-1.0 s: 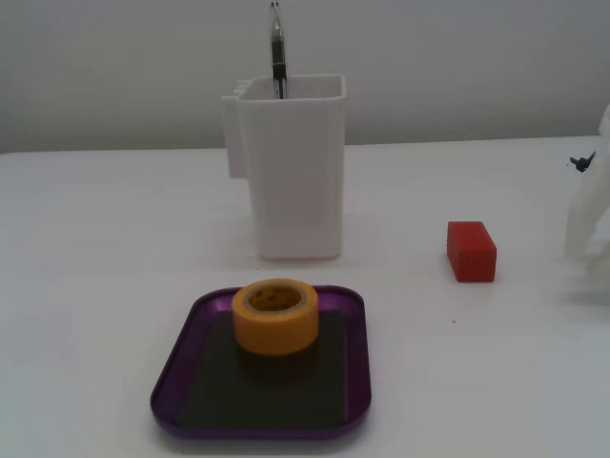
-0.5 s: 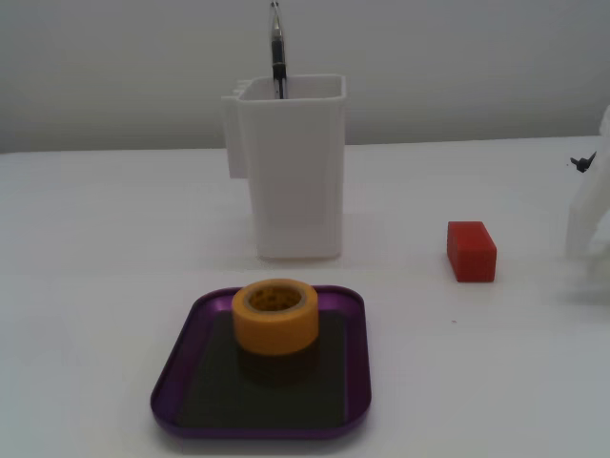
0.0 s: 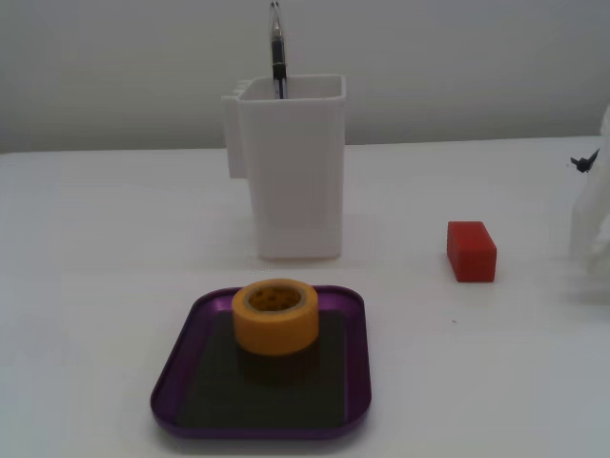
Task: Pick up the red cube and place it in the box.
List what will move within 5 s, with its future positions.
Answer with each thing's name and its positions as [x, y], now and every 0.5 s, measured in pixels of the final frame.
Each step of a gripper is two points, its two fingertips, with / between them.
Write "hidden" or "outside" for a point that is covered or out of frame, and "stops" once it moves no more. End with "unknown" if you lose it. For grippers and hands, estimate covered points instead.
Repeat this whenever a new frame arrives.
red block: [471, 251] [471, 251] [471, 251] [471, 251] [471, 251] [471, 251] [471, 251] [474, 243] [502, 197] [463, 225] [406, 273]
white robot gripper: [576, 258]/[590, 271] [518, 196]/[551, 225] [470, 152]/[529, 181] [408, 191]/[518, 206] [398, 208]/[505, 218] [417, 262]/[516, 261] [431, 268]/[502, 268] [447, 257]/[498, 258] [461, 208]/[533, 201] [414, 234]/[500, 227] [352, 281]/[448, 277]

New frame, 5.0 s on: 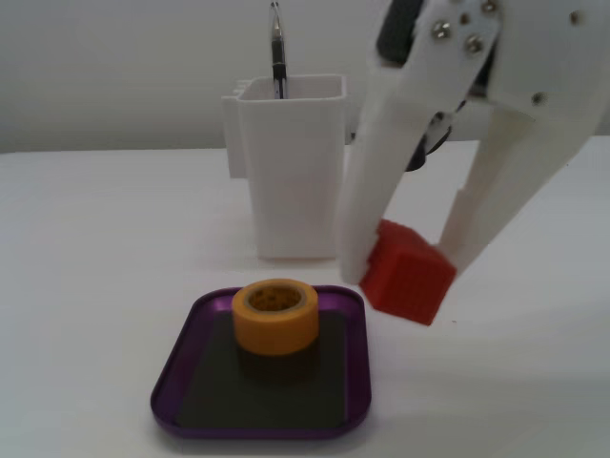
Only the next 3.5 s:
red block: [406, 273] [279, 323] [297, 364] [302, 373] [308, 383] [312, 390] stops
white robot gripper: [352, 281]/[448, 277] [240, 333]/[309, 349] [253, 373]/[330, 385] [273, 314]/[367, 324] [294, 254]/[404, 263] [329, 180]/[456, 181] outside [544, 94]/[608, 129]

